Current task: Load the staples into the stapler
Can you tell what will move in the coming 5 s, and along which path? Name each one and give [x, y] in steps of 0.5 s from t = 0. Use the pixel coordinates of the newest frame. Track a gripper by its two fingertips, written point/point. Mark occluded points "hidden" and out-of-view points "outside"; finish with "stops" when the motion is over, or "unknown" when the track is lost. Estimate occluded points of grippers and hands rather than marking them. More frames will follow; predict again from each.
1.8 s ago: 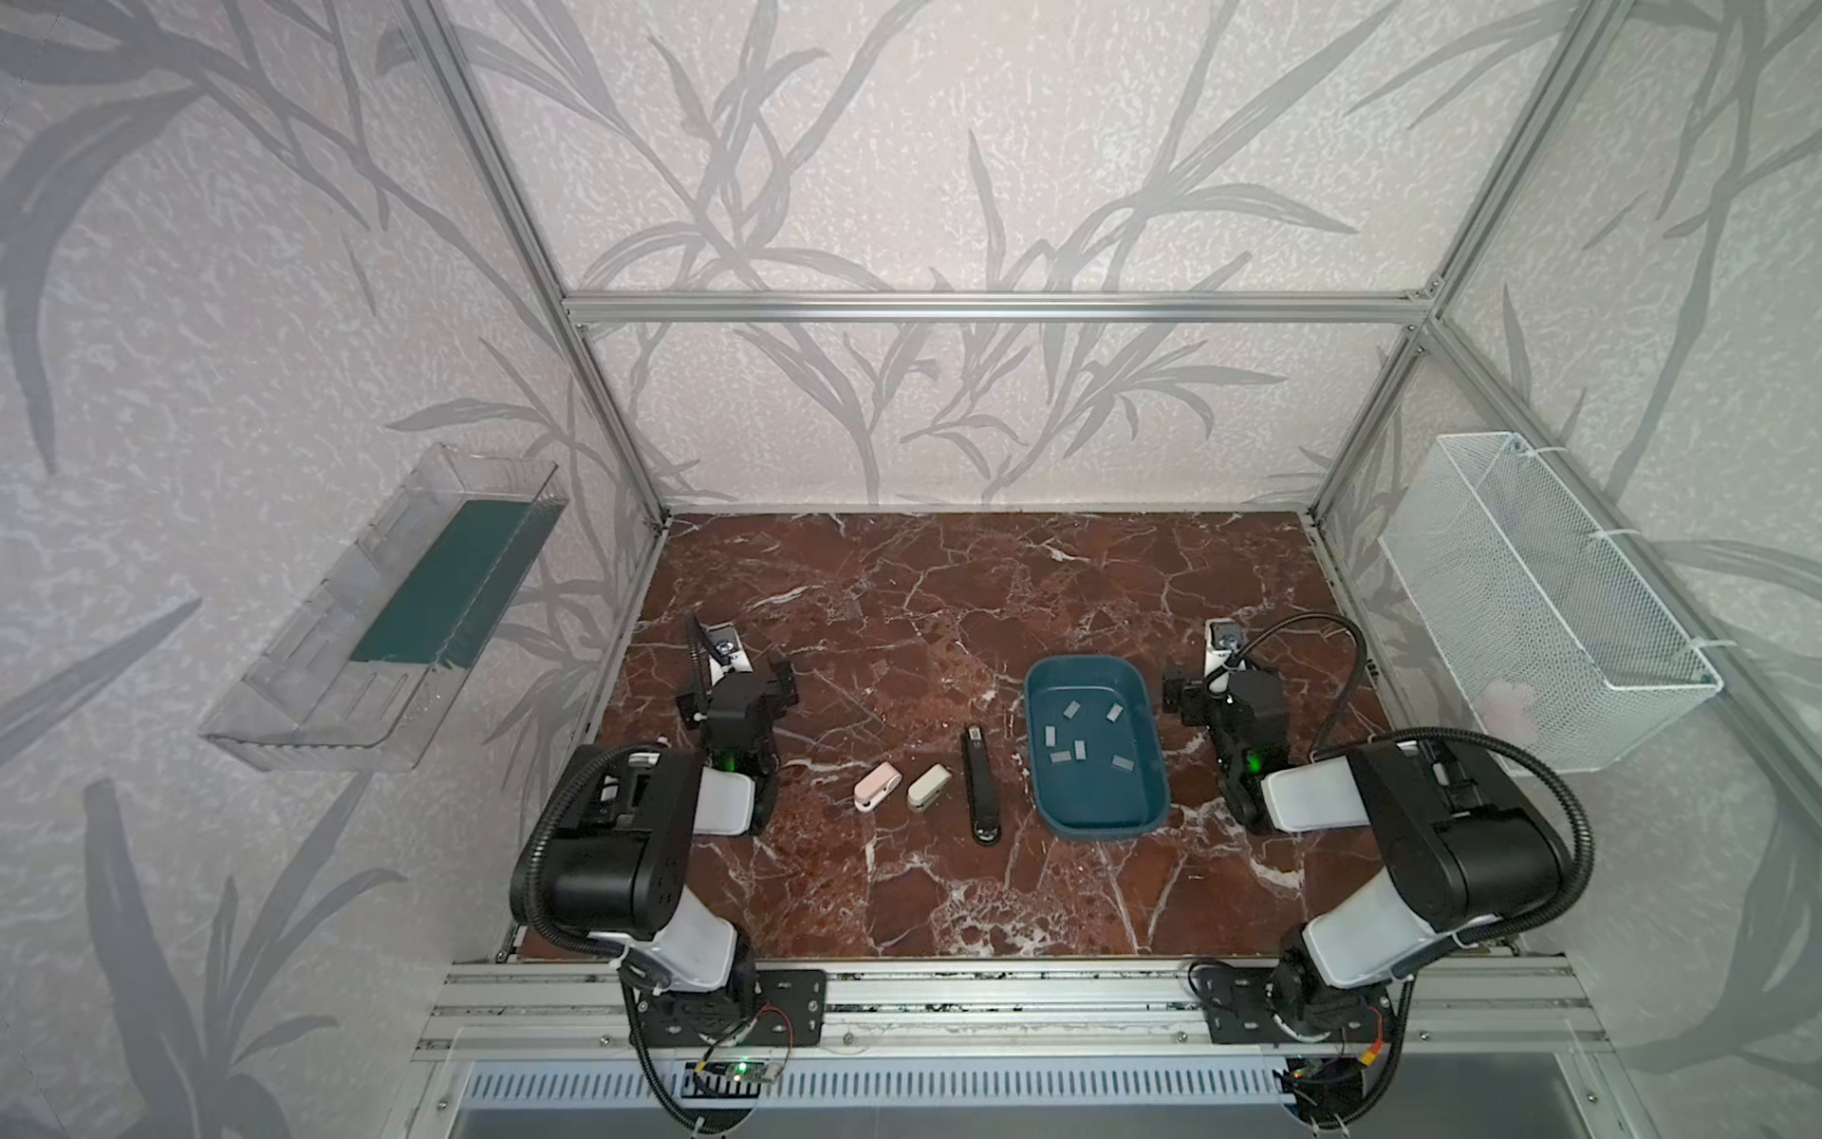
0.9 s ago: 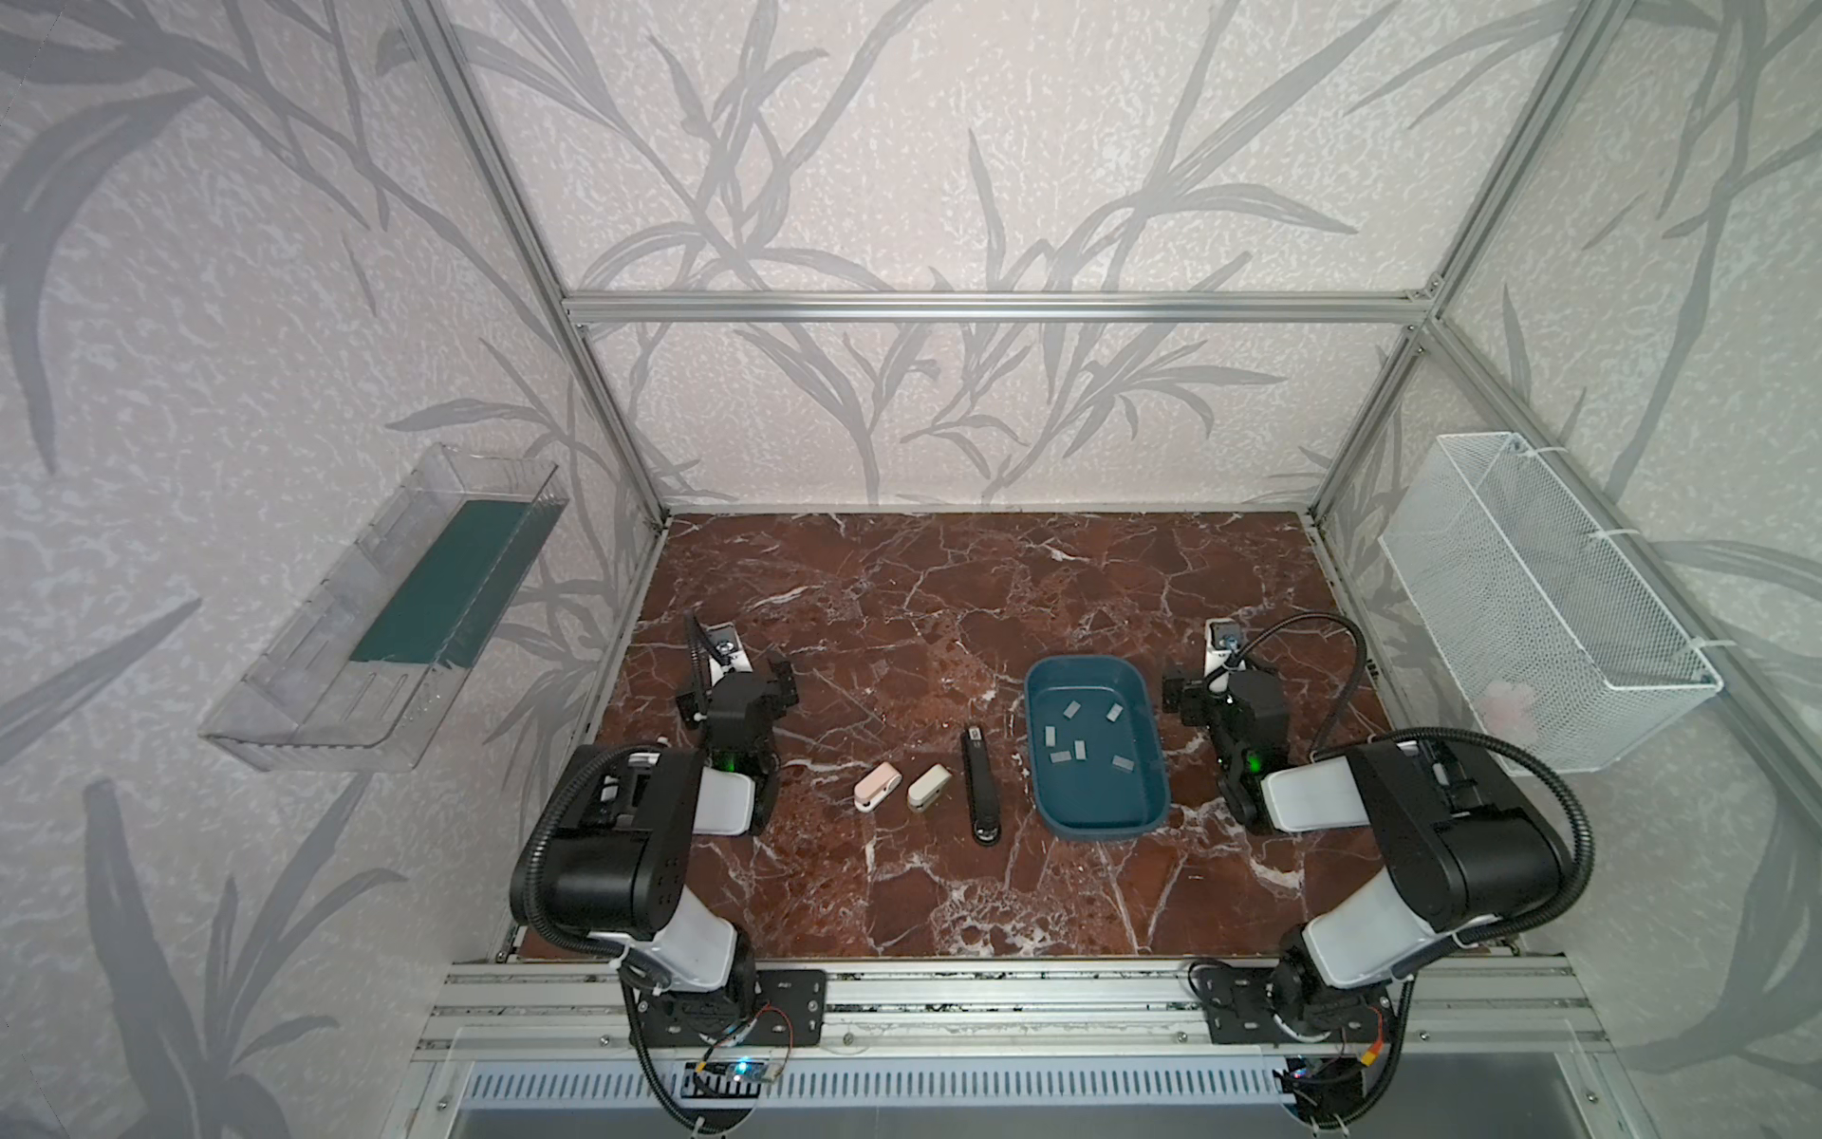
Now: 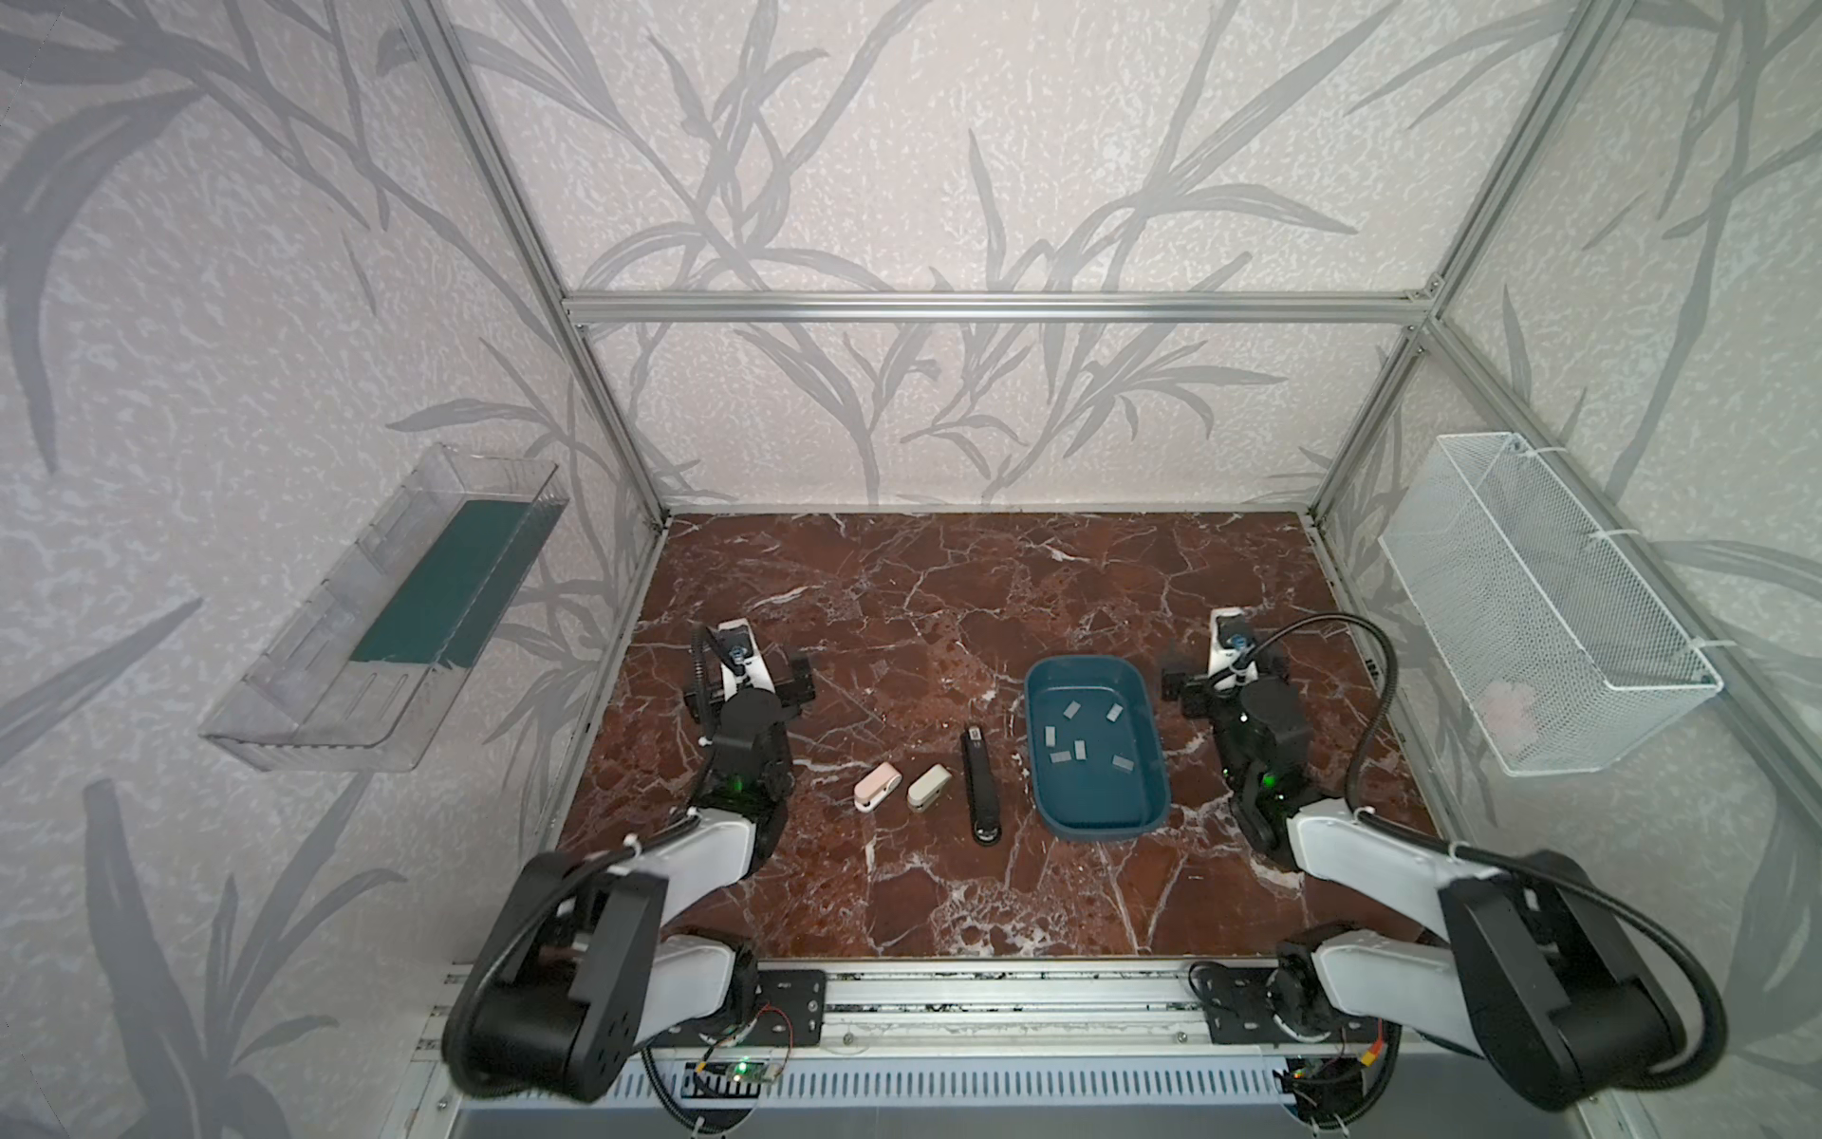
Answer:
left gripper: [715, 652]/[803, 655] [754, 620]/[835, 632] [793, 589]/[866, 609] [855, 608]/[898, 637] [927, 695]/[921, 731] [963, 752]/[932, 792] [987, 783]/[937, 825] [995, 790]/[942, 829] [1001, 791]/[949, 826] [1002, 792]/[953, 822] [999, 793]/[962, 815]
right gripper: [1170, 658]/[1258, 652] [1119, 739]/[1190, 716] [1067, 820]/[1123, 779] [1036, 862]/[1081, 813] [1033, 840]/[1077, 799] [1043, 818]/[1089, 785] [1084, 820]/[1130, 785] [1105, 829]/[1149, 792] stops

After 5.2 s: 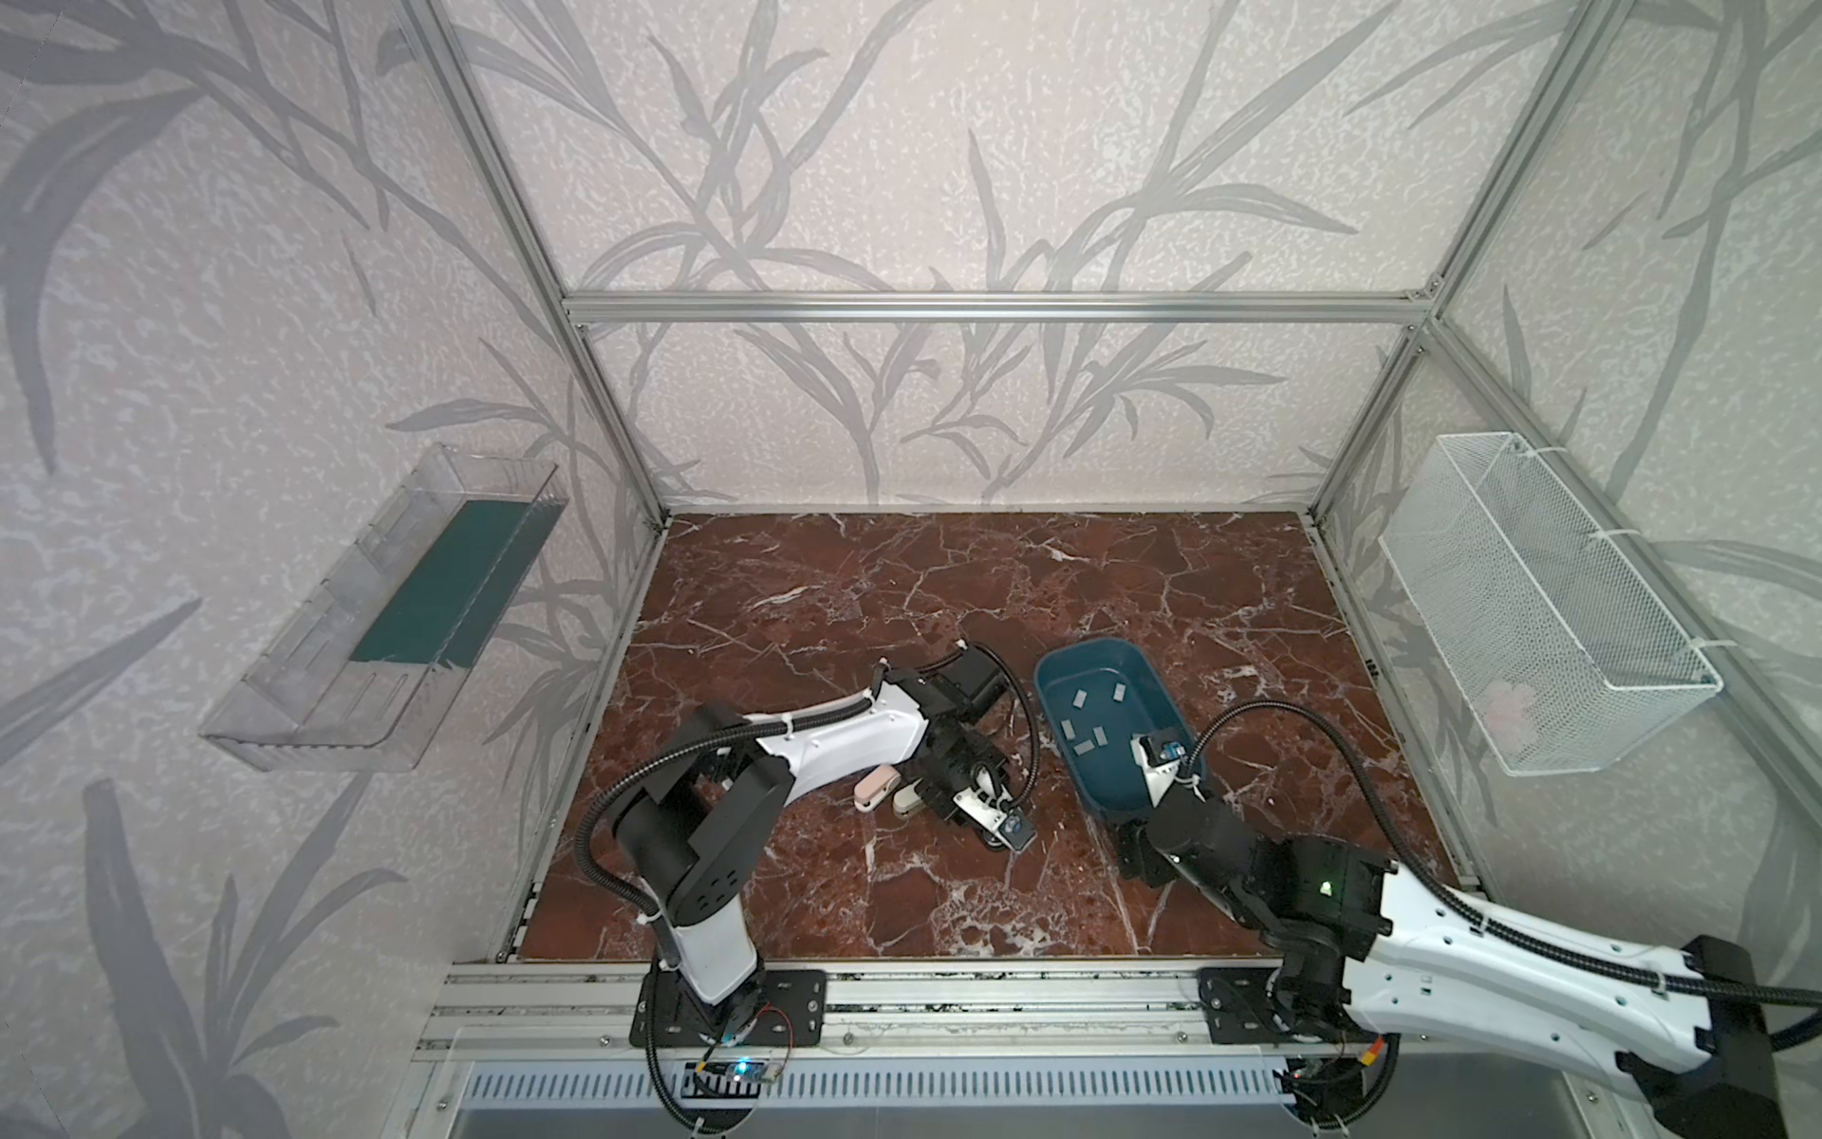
black stapler: [979, 783] [981, 760] [970, 698] [963, 677] [978, 712] [994, 746] [985, 740] [973, 726] [970, 711] [968, 714] [979, 731]
left gripper: [996, 794]/[968, 812] [995, 760]/[976, 777] [983, 686]/[980, 708] [970, 661]/[979, 684] [989, 698]/[992, 721] [1008, 735]/[1005, 757] [1000, 728]/[1000, 751] [992, 709]/[995, 733] [995, 686]/[998, 714] [993, 689]/[995, 717] [1002, 711]/[1002, 737]
right gripper: [1113, 834]/[1156, 797] [1103, 825]/[1148, 790] [1083, 767]/[1120, 745] [1070, 708]/[1093, 697] [1056, 725]/[1084, 710] [1042, 743]/[1076, 723] [1041, 733]/[1073, 714] [1029, 719]/[1064, 700] [1048, 735]/[1085, 710] [1057, 729]/[1092, 707] [1037, 738]/[1071, 719]

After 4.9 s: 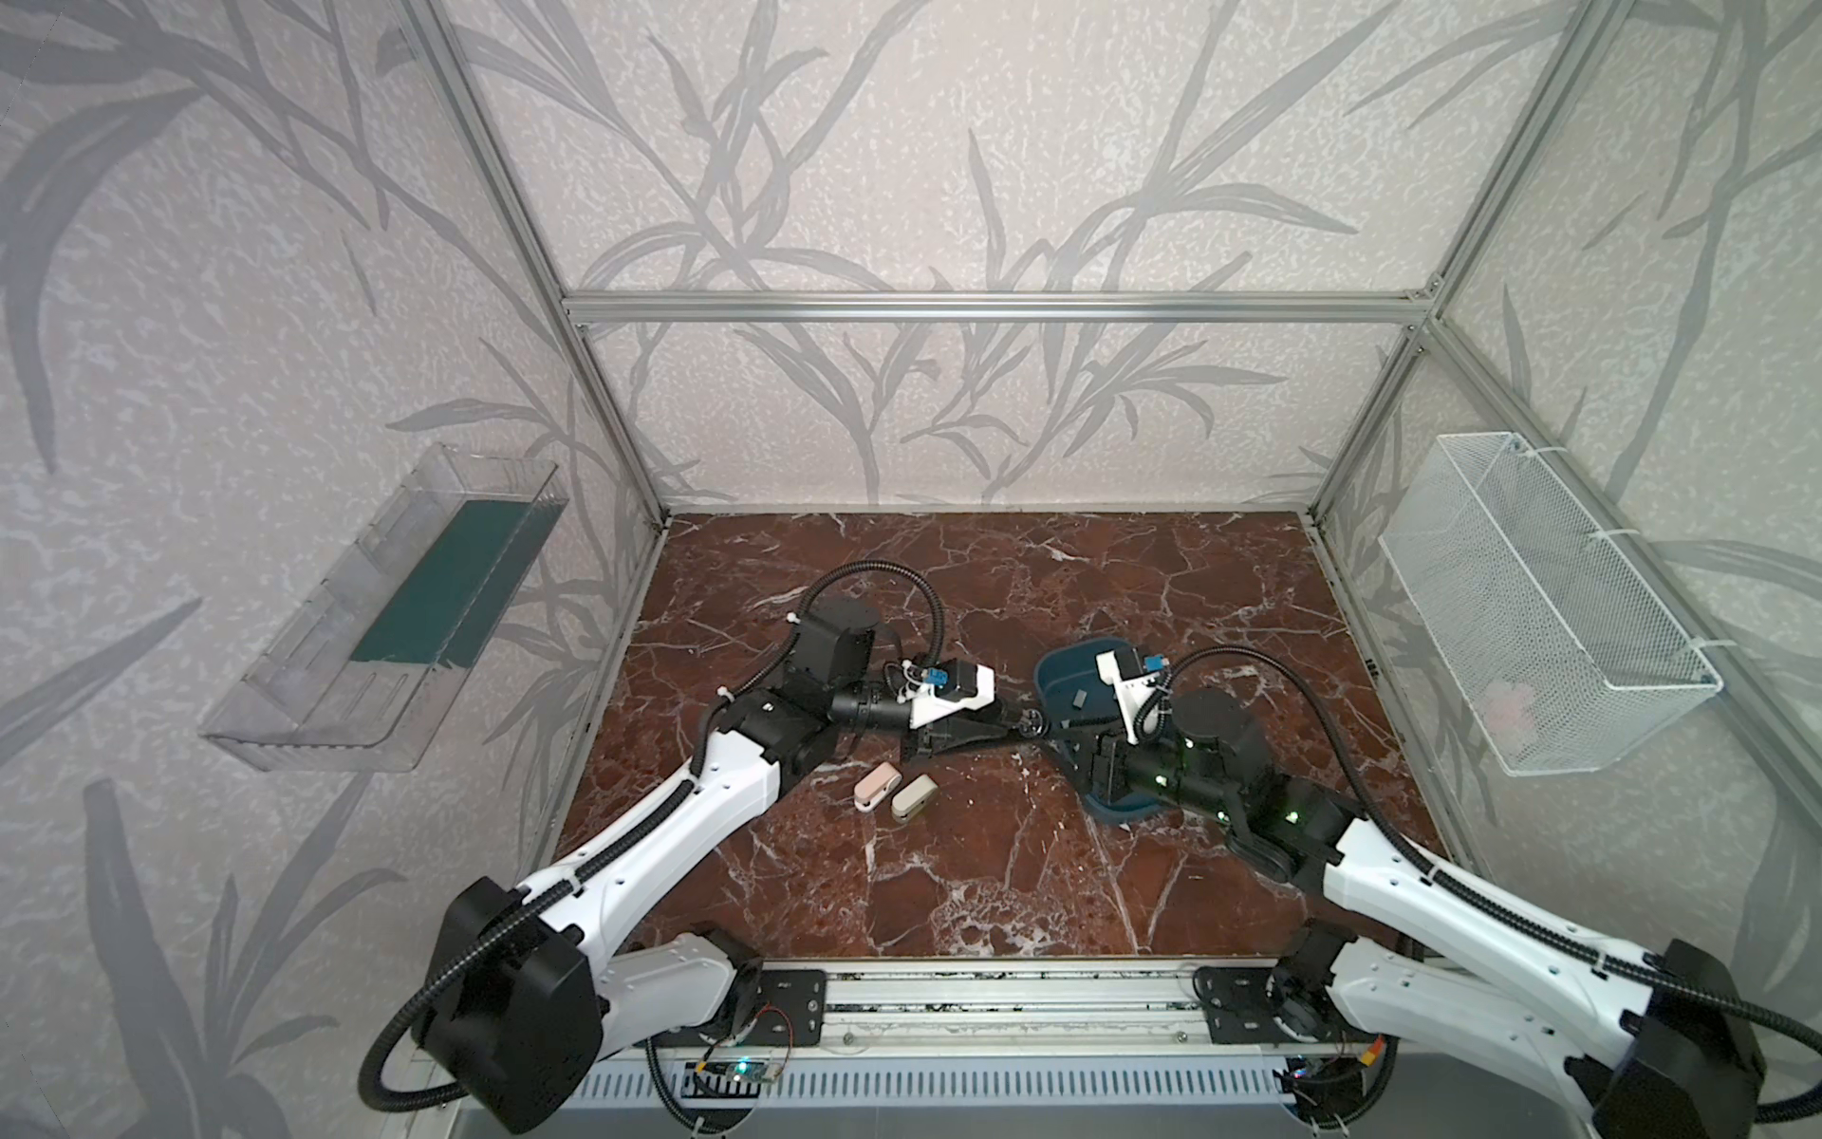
black stapler: [979, 732] [977, 729] [975, 727] [972, 707] [962, 700] [951, 727] [959, 756] [980, 786] stops
left gripper: [1002, 712]/[1002, 738] [1001, 707]/[1001, 735] [1000, 702]/[1000, 733] [998, 682]/[998, 711] [988, 674]/[988, 703] [974, 708]/[970, 735] [977, 743]/[970, 768] [988, 778]/[977, 801] stops
right gripper: [1039, 740]/[1073, 720] [1028, 731]/[1063, 712] [1018, 721]/[1052, 704] [1014, 736]/[1049, 718] [1044, 745]/[1086, 715] [1041, 796]/[1086, 759] [1018, 825]/[1062, 794] [1011, 821]/[1047, 794] [1001, 814]/[1031, 792] [996, 814]/[1020, 792] [996, 811]/[1013, 791]

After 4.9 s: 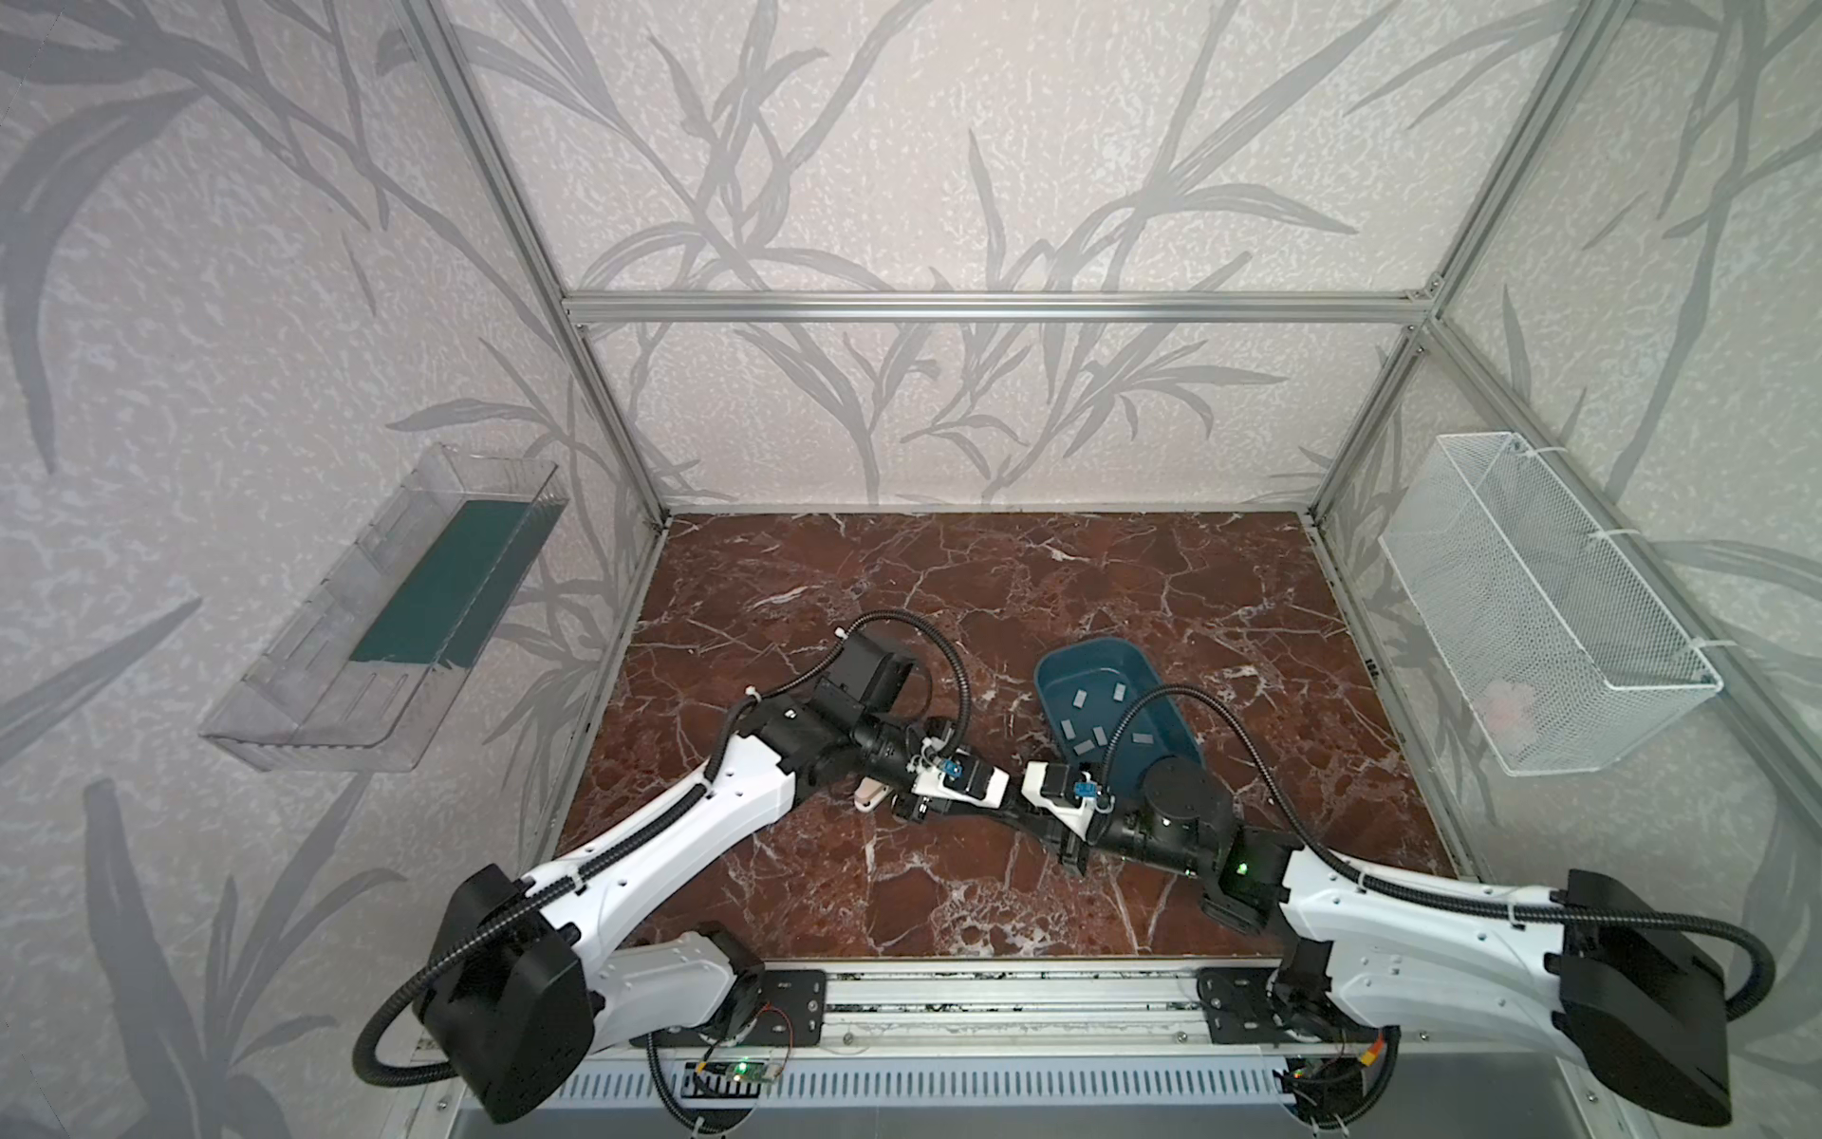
black stapler: [991, 797] [988, 792] [985, 783] [967, 750] [965, 742] [979, 738] [971, 749] [988, 732] [993, 726] [959, 729] [955, 727]
left gripper: [996, 783]/[985, 806] [994, 772]/[982, 797] [979, 749]/[968, 777] [914, 676]/[913, 712] [860, 629]/[847, 649] [828, 589]/[814, 607] [939, 612]/[925, 632] [945, 629]/[925, 655] [921, 624]/[909, 663] [901, 663]/[895, 701] [894, 693]/[881, 738]
right gripper: [996, 812]/[1014, 792] [994, 806]/[1008, 789] [994, 803]/[1008, 786] [1021, 790]/[1033, 773] [1047, 797]/[1058, 780] [1051, 797]/[1065, 780] [1031, 803]/[1045, 786] [1056, 794]/[1070, 777] [1040, 784]/[1057, 769] [991, 786]/[1011, 774] [986, 790]/[1012, 775]

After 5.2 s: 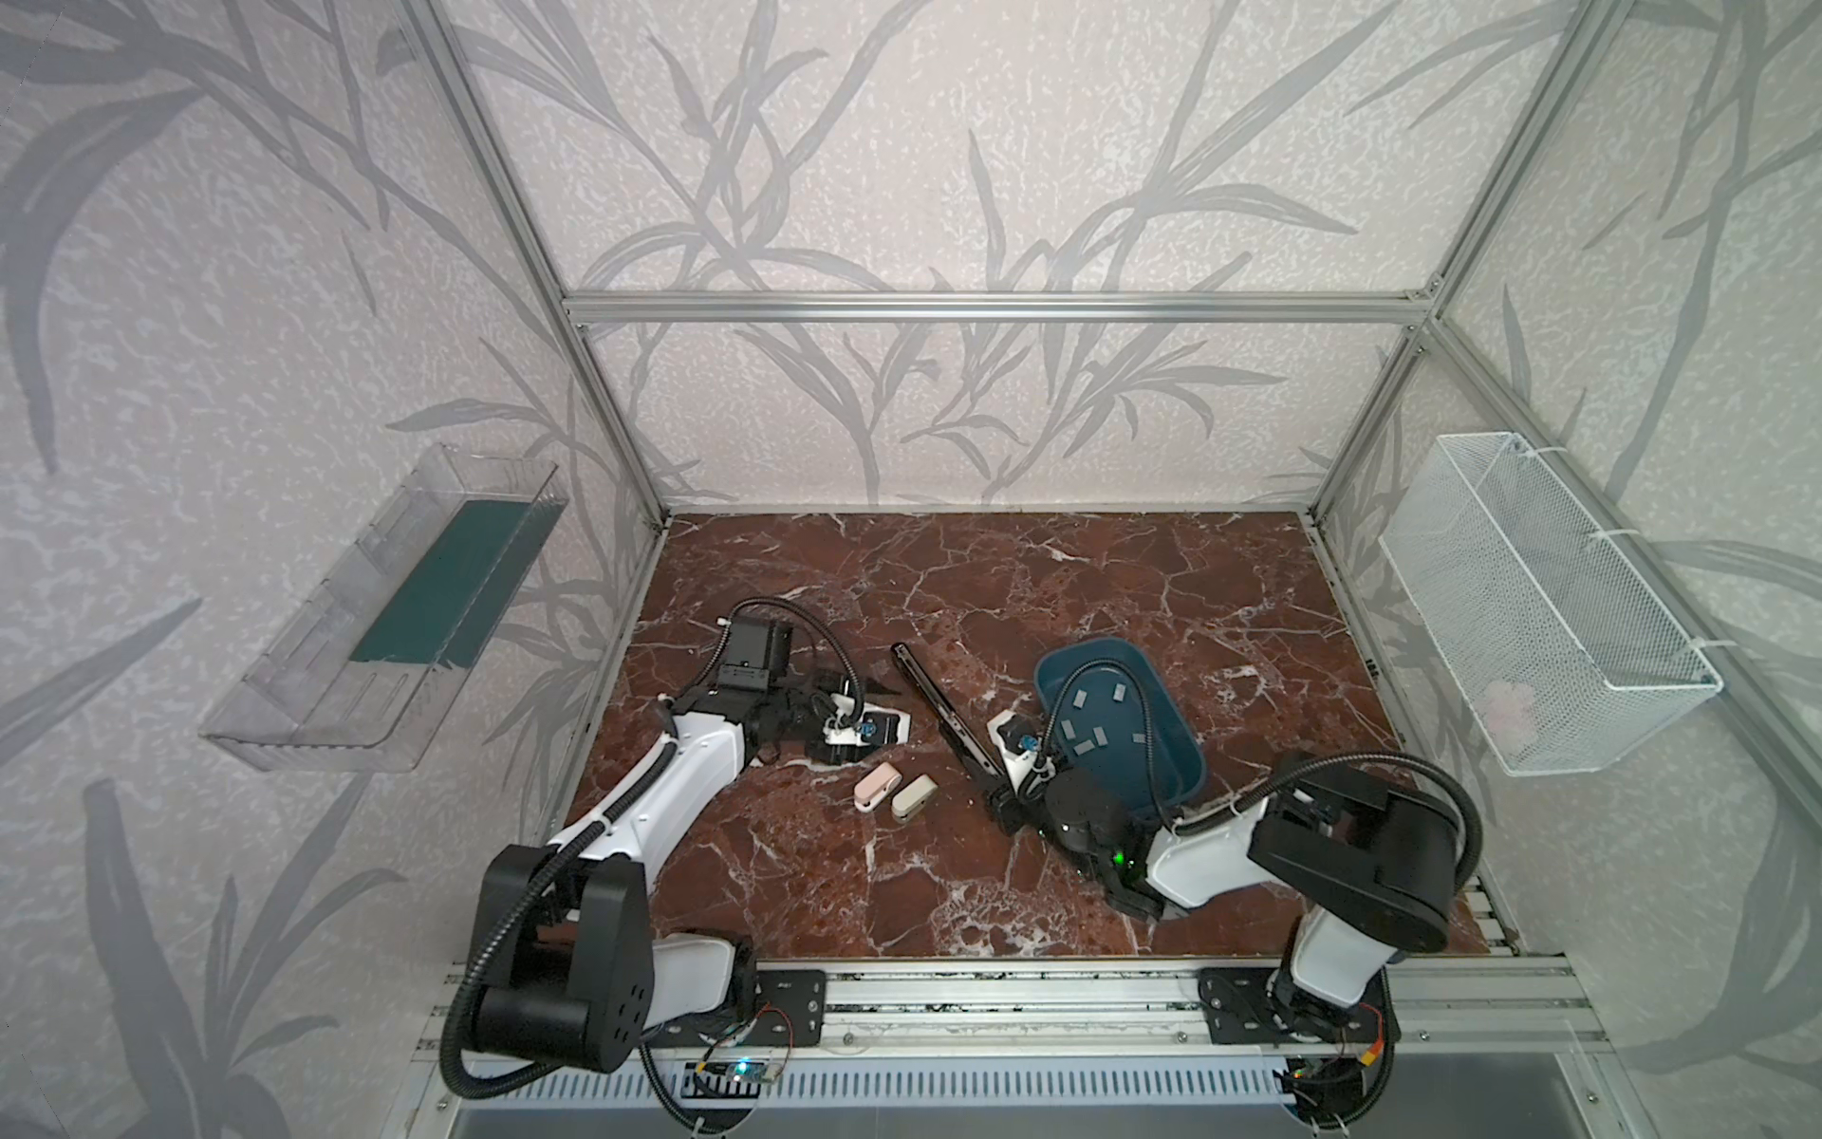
left gripper: [891, 706]/[874, 755] [910, 757]/[874, 803] [911, 766]/[869, 811] [922, 779]/[874, 822] [933, 778]/[885, 820] [918, 769]/[877, 812] [923, 774]/[880, 817] [930, 780]/[884, 823] [939, 784]/[890, 825] stops
right gripper: [985, 792]/[1014, 775] [1054, 749]/[1080, 703] [993, 818]/[1037, 775] [1033, 786]/[1081, 740] [1055, 754]/[1101, 730] [1067, 749]/[1110, 724] [1066, 756]/[1109, 728] [1065, 763]/[1108, 732] [1068, 765]/[1113, 735] stops

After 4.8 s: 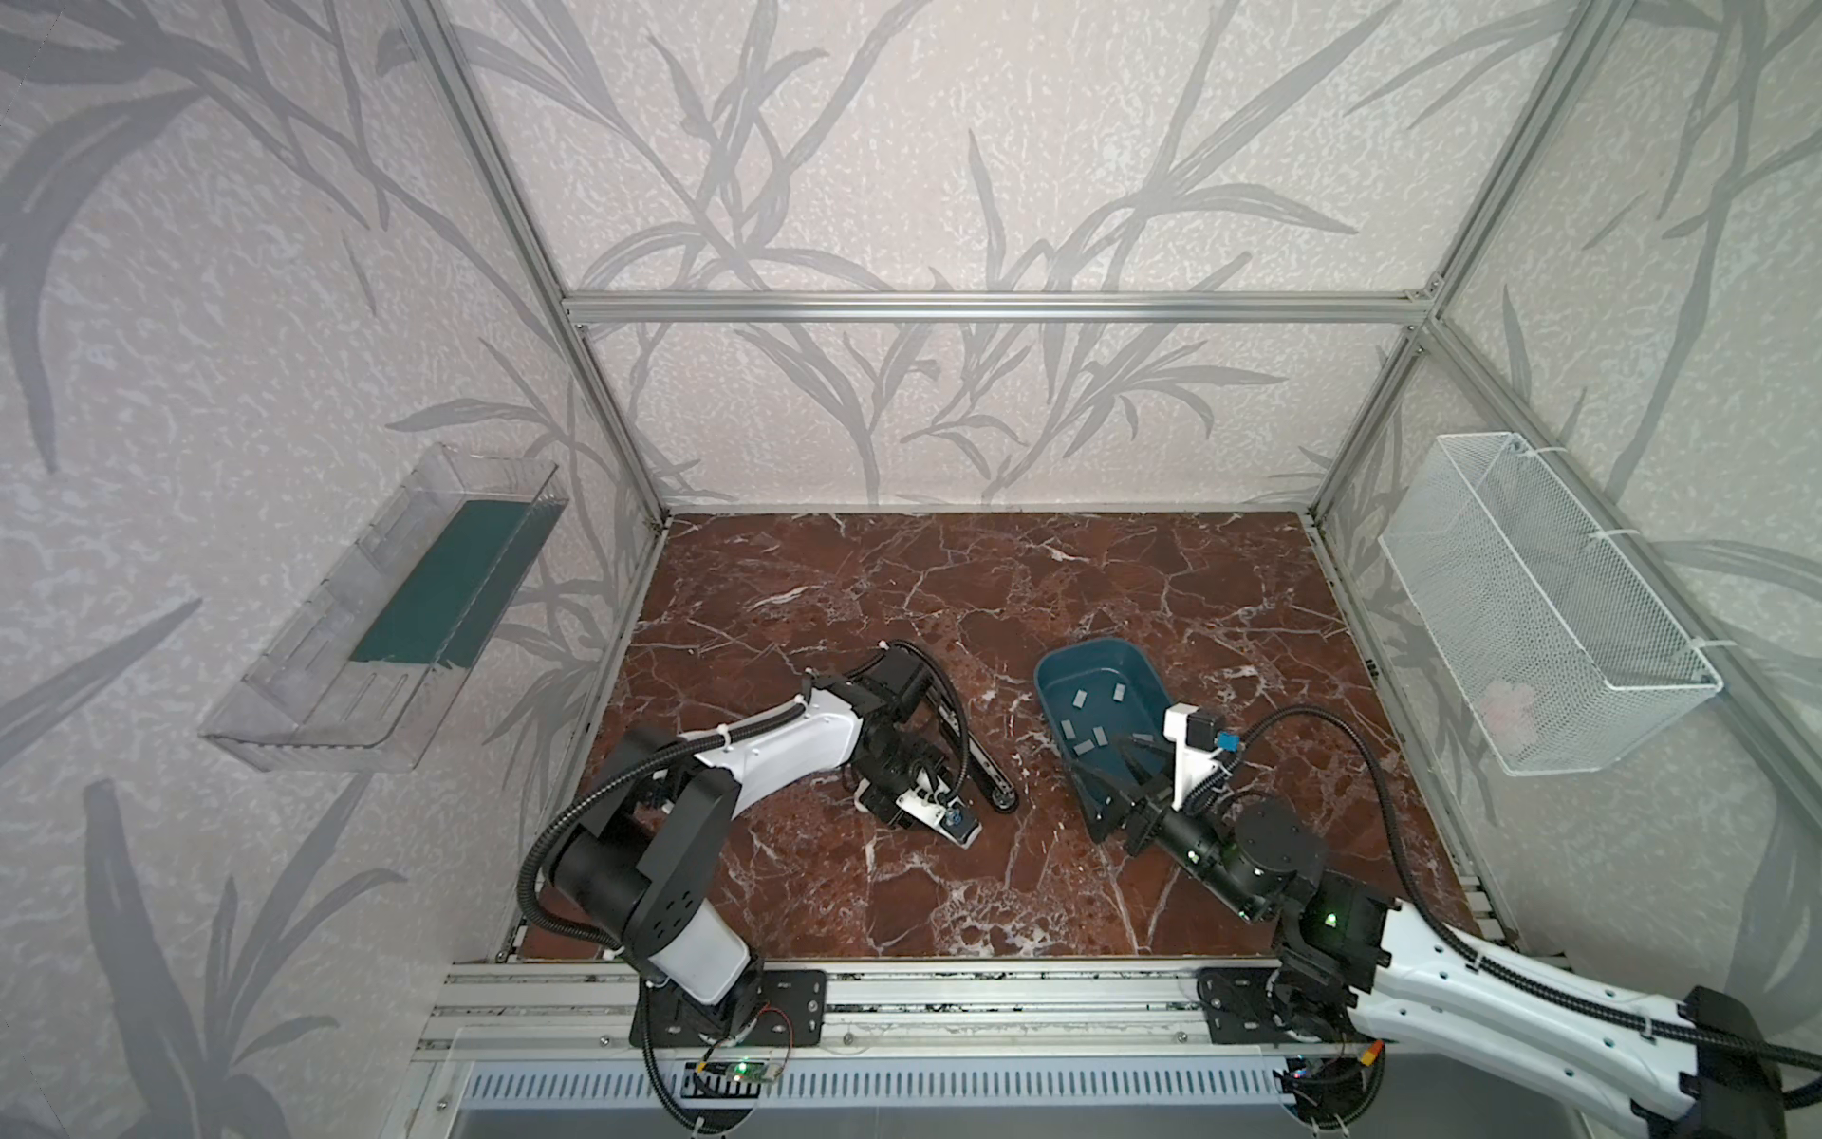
small cream stapler: hidden hidden hidden hidden [976, 698] [989, 714] [1002, 737] [1005, 741] [1003, 722] stops
left gripper: [934, 789]/[900, 817] [931, 789]/[902, 812] [958, 760]/[934, 787] [965, 726]/[951, 755] [972, 695]/[964, 721] [985, 703]/[979, 728] [996, 724]/[988, 749] [999, 727]/[991, 752] [998, 709]/[992, 734] [997, 690]/[994, 713] [1002, 696]/[998, 719]
right gripper: [1076, 766]/[1125, 738] [1076, 763]/[1125, 738] [1076, 761]/[1125, 738] [1085, 766]/[1130, 740] [1069, 750]/[1108, 738] [1043, 752]/[1078, 739] [1031, 751]/[1063, 739] [1027, 752]/[1058, 738] [1036, 752]/[1069, 736] [1054, 748]/[1088, 734] [1058, 740]/[1092, 730]

